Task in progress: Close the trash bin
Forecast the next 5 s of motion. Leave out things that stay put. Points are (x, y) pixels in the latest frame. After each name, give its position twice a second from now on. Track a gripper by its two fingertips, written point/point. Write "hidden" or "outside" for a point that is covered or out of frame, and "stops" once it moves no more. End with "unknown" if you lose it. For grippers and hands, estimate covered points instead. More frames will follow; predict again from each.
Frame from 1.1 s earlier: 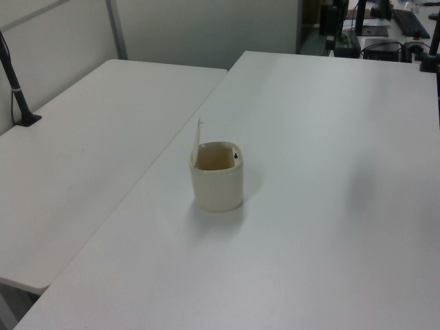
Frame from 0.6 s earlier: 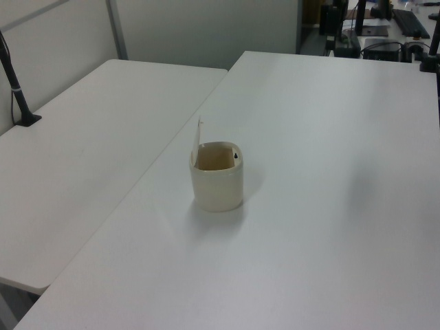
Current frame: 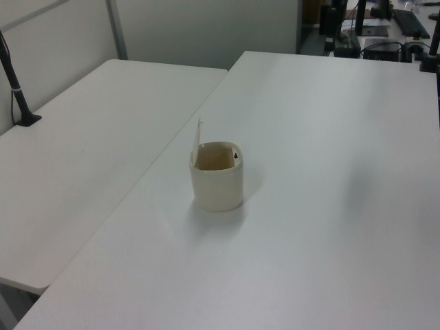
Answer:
cream trash bin lid: (197, 143) (197, 143) (197, 143) (197, 143) (197, 143) (197, 143) (197, 143) (199, 143) (203, 144) (210, 149) (214, 155)
gripper: (334, 39)/(328, 51) (297, 58)/(289, 64) (245, 83)/(245, 83) (209, 97)/(209, 97) (196, 110)/(195, 110) (194, 114)/(194, 114) (194, 120)/(194, 120) (198, 119)/(198, 119) (204, 124)/(203, 124) (219, 133)/(219, 133) (226, 144)/(226, 144)

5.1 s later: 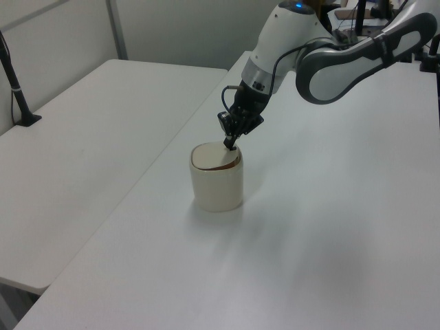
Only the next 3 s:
gripper: (227, 146)/(227, 146) (230, 152)/(230, 152) (230, 152)/(230, 152) (255, 114)/(248, 115) (304, 68)/(279, 75) (344, 33)/(329, 43) (343, 32)/(336, 42)

